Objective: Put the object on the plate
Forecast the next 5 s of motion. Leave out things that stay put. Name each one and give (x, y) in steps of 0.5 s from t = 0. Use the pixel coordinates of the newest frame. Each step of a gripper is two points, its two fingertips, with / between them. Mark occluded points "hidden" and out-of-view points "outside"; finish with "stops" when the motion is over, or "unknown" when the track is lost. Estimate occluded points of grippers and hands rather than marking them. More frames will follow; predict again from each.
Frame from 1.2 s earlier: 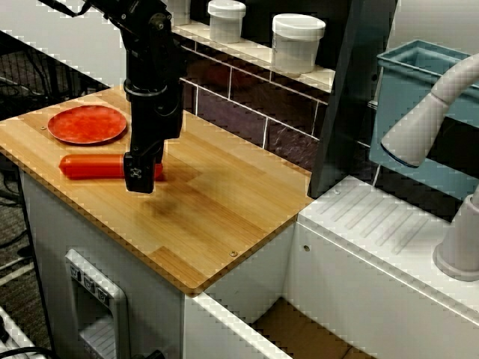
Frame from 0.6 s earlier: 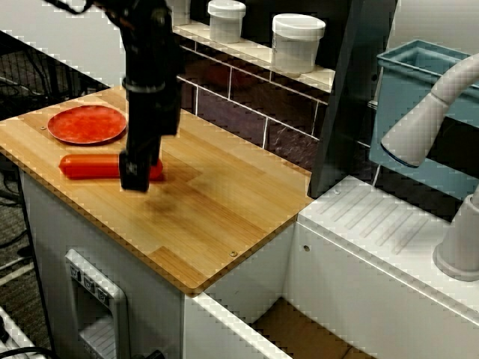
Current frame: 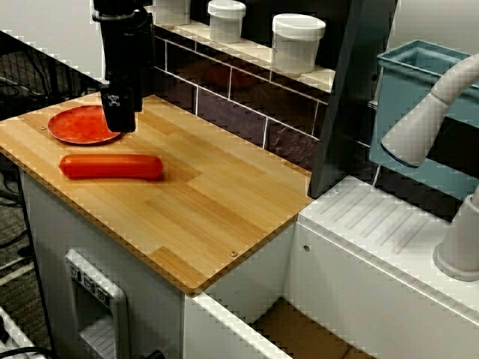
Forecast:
red toy sausage: (112, 167) (112, 167) (112, 167) (112, 168) (112, 161) (95, 118) (77, 75) (75, 73) (82, 99) (88, 120) (88, 120)
black robot gripper: (121, 131)/(130, 111) (126, 163)/(131, 142) (121, 173)/(127, 152) (121, 178)/(125, 162) (123, 170)/(127, 156) (106, 124)/(107, 111) (88, 79)/(87, 67) (86, 78)/(84, 67) (94, 107)/(91, 95) (100, 131)/(96, 118) (99, 133)/(96, 114)

